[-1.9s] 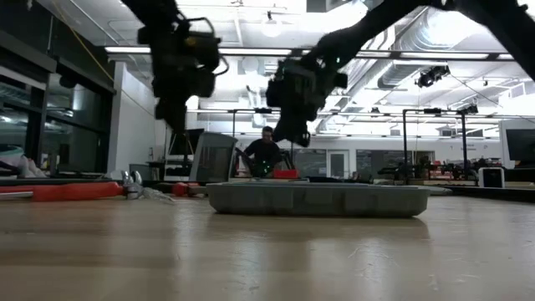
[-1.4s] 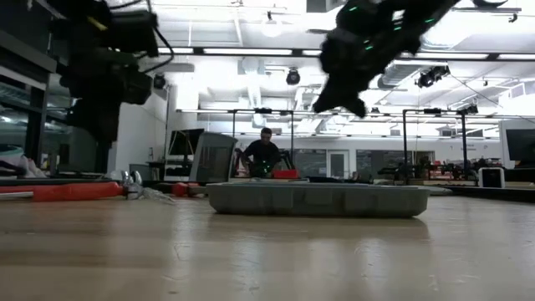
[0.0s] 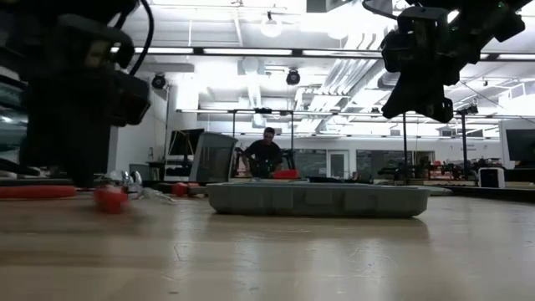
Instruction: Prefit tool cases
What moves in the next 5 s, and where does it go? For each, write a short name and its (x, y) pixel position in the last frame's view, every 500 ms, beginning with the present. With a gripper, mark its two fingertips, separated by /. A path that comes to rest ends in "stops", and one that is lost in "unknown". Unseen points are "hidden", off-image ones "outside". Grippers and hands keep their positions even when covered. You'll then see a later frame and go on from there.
red-handled bit screwdriver: (109, 200) (166, 206) (159, 205) (159, 205) (159, 205) (165, 205) (171, 204) (184, 183) (201, 147) (254, 135) (292, 161)
grey plastic tool case: (318, 199) (318, 199) (318, 199) (318, 199) (318, 199) (318, 199) (318, 199) (312, 198) (302, 196) (298, 195) (297, 195)
robot's left gripper: (87, 189)/(95, 175) (114, 169)/(118, 153) (136, 162)/(132, 147) (128, 180)/(115, 159) (132, 198)/(111, 183) (137, 222)/(121, 217) (134, 225)/(120, 224) (112, 231)/(109, 229) (151, 160)/(149, 152) (235, 137)/(233, 134) (260, 183)/(257, 182)

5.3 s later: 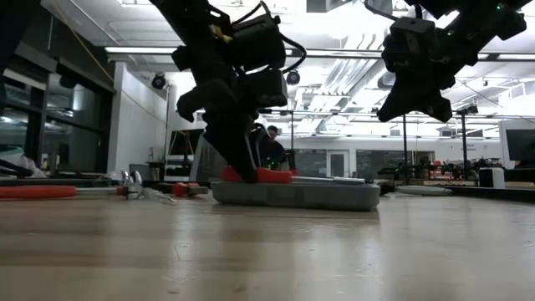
red-handled bit screwdriver: (289, 177) (286, 177) (283, 177) hidden hidden hidden hidden hidden hidden hidden (264, 181)
robot's left gripper: (256, 186)/(253, 185) (256, 183)/(253, 182) (257, 182)/(254, 183) (252, 181)/(247, 183) (252, 157)/(249, 158) (264, 149)/(264, 149) (267, 187)/(267, 187) (274, 158)/(274, 158) (270, 188)/(270, 188) (278, 144)/(278, 144) (238, 172)/(238, 172)
robot's right gripper: (381, 119)/(381, 119) (381, 119)/(381, 119) (381, 120)/(381, 120) (381, 120)/(381, 120) (380, 121)/(380, 121) (380, 121)/(380, 121) (378, 120)/(378, 120) (378, 121)/(378, 121) (379, 121)/(379, 121) (378, 121)/(378, 121) (384, 173)/(384, 173)

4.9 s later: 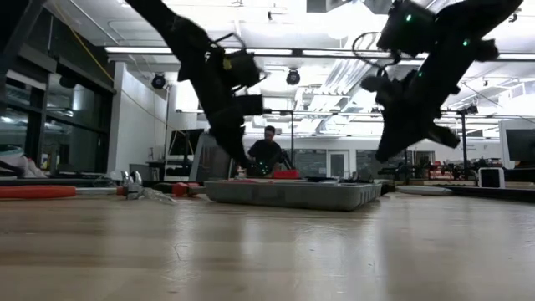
red-handled claw hammer: (69, 191) (69, 191) (69, 191) (69, 191) (69, 191) (69, 191) (69, 191) (69, 191) (71, 191) (99, 176) (164, 141)
grey plastic tool case: (292, 194) (290, 194) (298, 196) (303, 198) (296, 199) stops
robot's left gripper: (246, 168)/(246, 168) (215, 196)/(215, 196) (217, 206)/(217, 206) (193, 208)/(193, 208) (183, 158)/(183, 158) (164, 173)/(164, 173) (140, 173)/(138, 170) (102, 202)/(100, 200) (113, 212)/(113, 212) (119, 176)/(120, 176) (200, 129)/(200, 128)
robot's right gripper: (379, 160)/(379, 160) (382, 202)/(382, 202) (372, 203)/(372, 203) (369, 199)/(369, 199) (356, 180)/(356, 180) (345, 165)/(345, 165) (348, 165)/(348, 165) (350, 165)/(350, 165) (348, 165)/(348, 165) (348, 163)/(348, 163) (337, 124)/(337, 124)

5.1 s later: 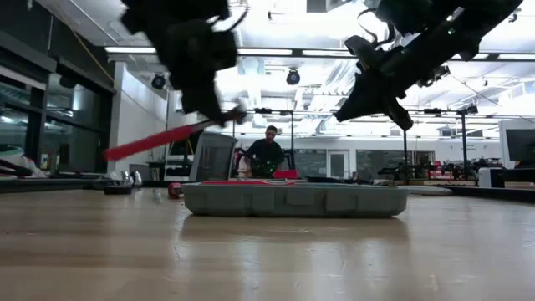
red-handled claw hammer: (177, 134) (240, 137) (290, 147) (289, 161) (288, 165) (285, 173) (283, 180) (283, 180) (280, 180) (277, 180) (268, 180)
grey plastic tool case: (295, 199) (295, 199) (293, 199) (288, 199) (288, 199) (288, 199) (288, 199) (288, 199) (285, 199) (281, 199) (272, 198)
robot's left gripper: (224, 126)/(224, 125) (325, 102)/(326, 100) (340, 128)/(340, 127) (333, 158)/(333, 157) (333, 159)/(335, 155) (332, 161)/(333, 157) (270, 137)/(270, 136) (235, 173)/(235, 173) (238, 172)/(238, 172) (238, 173)/(238, 173) (244, 170)/(244, 169)
robot's right gripper: (336, 119)/(336, 119) (345, 104)/(345, 104) (352, 107)/(352, 107) (354, 110)/(354, 110) (355, 111)/(355, 111) (356, 111)/(356, 111) (372, 114)/(372, 114) (359, 156)/(359, 156) (383, 175)/(383, 175) (384, 171)/(384, 171) (356, 183)/(356, 183)

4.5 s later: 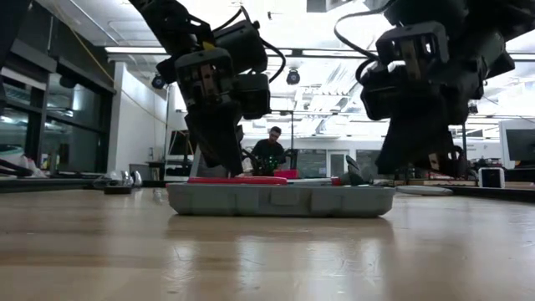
red-handled claw hammer: (277, 180) (268, 180) (262, 181) (262, 181) (262, 181) (268, 179) (275, 178) (276, 178) (277, 177) (277, 177) (301, 180)
grey plastic tool case: (281, 199) (272, 198) (267, 197) (267, 197) (267, 197) (271, 197) (281, 197) (288, 199) (294, 201) (294, 201) (324, 214)
robot's left gripper: (238, 173)/(238, 173) (244, 170)/(244, 169) (265, 162)/(264, 161) (268, 171)/(264, 162) (262, 192)/(258, 182) (262, 193)/(261, 189) (270, 179)/(270, 179) (264, 173)/(264, 173) (271, 169)/(271, 169) stops
robot's right gripper: (384, 171)/(384, 171) (356, 183)/(356, 183) (352, 182)/(352, 182) (350, 182)/(350, 182) (350, 182)/(350, 182) (349, 182)/(349, 182) (346, 181)/(346, 181) (353, 186)/(353, 186) (325, 153)/(325, 153) (304, 152)/(304, 152) (336, 136)/(336, 136)

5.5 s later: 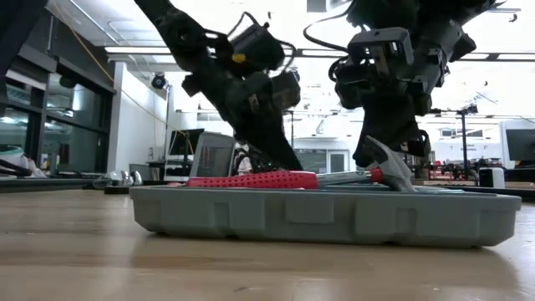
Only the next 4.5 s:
red-handled claw hammer: (301, 180) (312, 180) (315, 180) (314, 181) (300, 180) (286, 180) (283, 181) stops
grey plastic tool case: (324, 214) (323, 207) (323, 204) (323, 203) (308, 202) (292, 200) stops
robot's left gripper: (301, 172)/(301, 172) (323, 195)/(323, 195) (312, 194)/(312, 194) (315, 156)/(315, 156) (312, 158)/(312, 158) (311, 159)/(311, 159) (307, 189)/(307, 189) (307, 197)/(307, 197) (304, 188)/(304, 188) (298, 164)/(298, 164)
robot's right gripper: (361, 163)/(361, 163) (362, 147)/(362, 147) (368, 141)/(368, 141) (435, 147)/(435, 147) (406, 190)/(406, 190) (382, 188)/(382, 188) (373, 187)/(373, 187) (359, 187)/(359, 187) (355, 179)/(355, 179) (344, 181)/(344, 181)

